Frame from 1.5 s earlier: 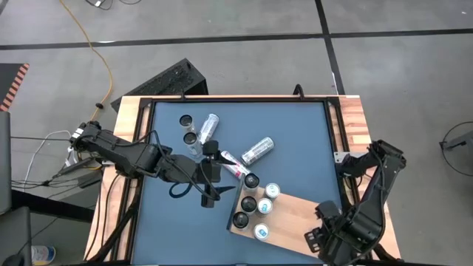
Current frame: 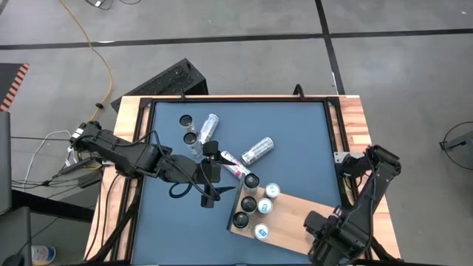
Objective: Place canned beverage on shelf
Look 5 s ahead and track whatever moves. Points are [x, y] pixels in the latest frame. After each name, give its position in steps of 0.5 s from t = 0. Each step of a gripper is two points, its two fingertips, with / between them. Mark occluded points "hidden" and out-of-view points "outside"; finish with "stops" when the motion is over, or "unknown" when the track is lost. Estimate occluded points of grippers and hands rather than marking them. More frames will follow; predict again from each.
robot's right gripper: [323, 242]/[330, 230] [330, 246]/[335, 233] [334, 249]/[337, 234] [335, 256]/[336, 239] [337, 255]/[337, 238] [336, 251]/[337, 234] [334, 253]/[336, 233] [332, 252]/[334, 232] [334, 252]/[333, 231] [325, 258]/[323, 237] [301, 234]/[301, 215]

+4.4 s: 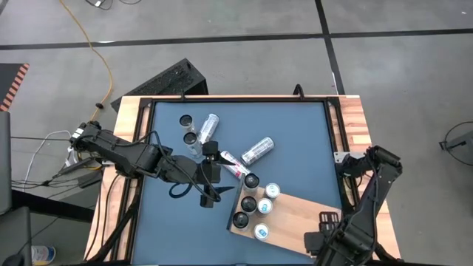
robot's left gripper: [236, 165]/[235, 186] [235, 161]/[235, 182] [213, 144]/[216, 165] [205, 129]/[212, 146] [198, 115]/[205, 132] [201, 123]/[208, 139] [199, 122]/[207, 135] [212, 123]/[218, 137] [215, 125]/[221, 139] [220, 130]/[224, 145] [220, 128]/[225, 143]
robot's right gripper: [328, 259]/[326, 238] [307, 240]/[307, 220] [273, 183]/[273, 164] [254, 130]/[258, 111] [302, 133]/[306, 115] [294, 151]/[300, 135] [278, 149]/[287, 134] [275, 147]/[285, 133] [275, 141]/[285, 128] [268, 138]/[279, 126] [263, 136]/[272, 124]

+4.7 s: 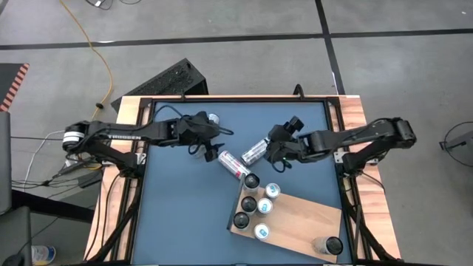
silver can with pink label: [208, 129] [208, 129] [208, 129] [208, 129] [208, 129] [208, 129] [208, 129] [208, 129] [208, 129] [209, 130] [221, 134]
robot's left gripper: [220, 129]/[225, 143] [224, 136]/[226, 151] [227, 142]/[229, 157] [216, 118]/[223, 132] [192, 100]/[202, 111] [186, 110]/[197, 118] [183, 114]/[195, 121] [181, 116]/[194, 123] [183, 119]/[194, 125] [185, 119]/[194, 124] [189, 108]/[199, 114]
robot's right gripper: [266, 137]/[276, 125] [261, 136]/[271, 124] [260, 138]/[270, 125] [260, 137]/[270, 124] [260, 137]/[270, 124] [261, 137]/[270, 124] [260, 137]/[270, 124] [260, 137]/[270, 124] [260, 137]/[270, 124] [259, 137]/[269, 124] [247, 131]/[256, 117]

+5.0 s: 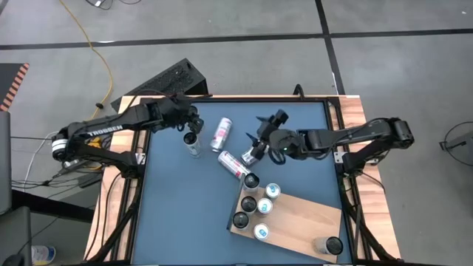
clear jar with black lid: [194, 120] [208, 123] [231, 133] [260, 151] [276, 172] [286, 195] [288, 212] [284, 224] stops
robot's left gripper: [189, 108]/[199, 114] [199, 106]/[208, 114] [220, 122]/[228, 133] [257, 140]/[263, 154] [278, 164]/[282, 179] [286, 184]/[287, 201] [288, 201]/[287, 217] [286, 214]/[282, 230] [286, 213]/[282, 228] [285, 214]/[279, 229] [284, 215]/[278, 230]
robot's right gripper: [247, 131]/[256, 117] [266, 124]/[277, 108] [294, 111]/[306, 97] [293, 116]/[306, 101] [303, 109]/[318, 96] [303, 109]/[318, 96] [303, 110]/[318, 97] stops

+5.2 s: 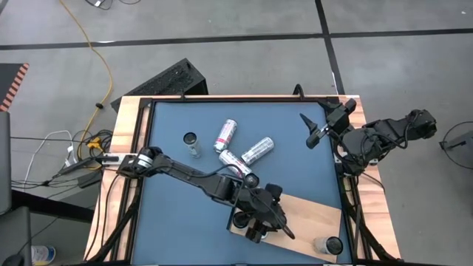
robot's left gripper: [285, 215]/[279, 230] [286, 214]/[278, 232] [285, 207]/[277, 228] [242, 177]/[241, 200] [197, 162]/[203, 188] [192, 159]/[199, 184] [190, 158]/[197, 183] stops
robot's right gripper: [302, 113]/[317, 100] [299, 117]/[313, 103] [296, 121]/[308, 107] [290, 168]/[294, 153] [285, 205]/[288, 185] [273, 223]/[275, 202] [273, 227]/[283, 211] [280, 230]/[291, 215] [278, 227]/[289, 212] [276, 225]/[287, 210] [276, 224]/[286, 209]

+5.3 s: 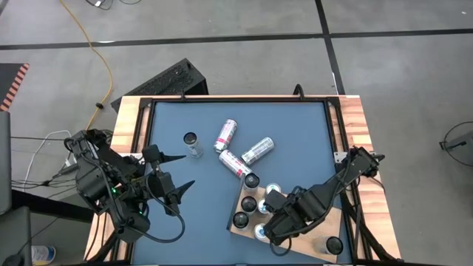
robot's left gripper: [189, 158]/[196, 182] [189, 158]/[196, 182] [188, 158]/[196, 182] [188, 158]/[196, 182] [188, 158]/[196, 182] [188, 158]/[196, 182] [188, 157]/[196, 181] [187, 155]/[196, 179] [189, 149]/[199, 172] stops
robot's right gripper: [275, 223]/[286, 208] [274, 222]/[285, 207] [274, 225]/[286, 211] [276, 226]/[285, 214] [284, 233]/[286, 219] [289, 237]/[289, 222] [315, 217]/[317, 203] [333, 224]/[332, 210] [341, 226]/[339, 212] stops

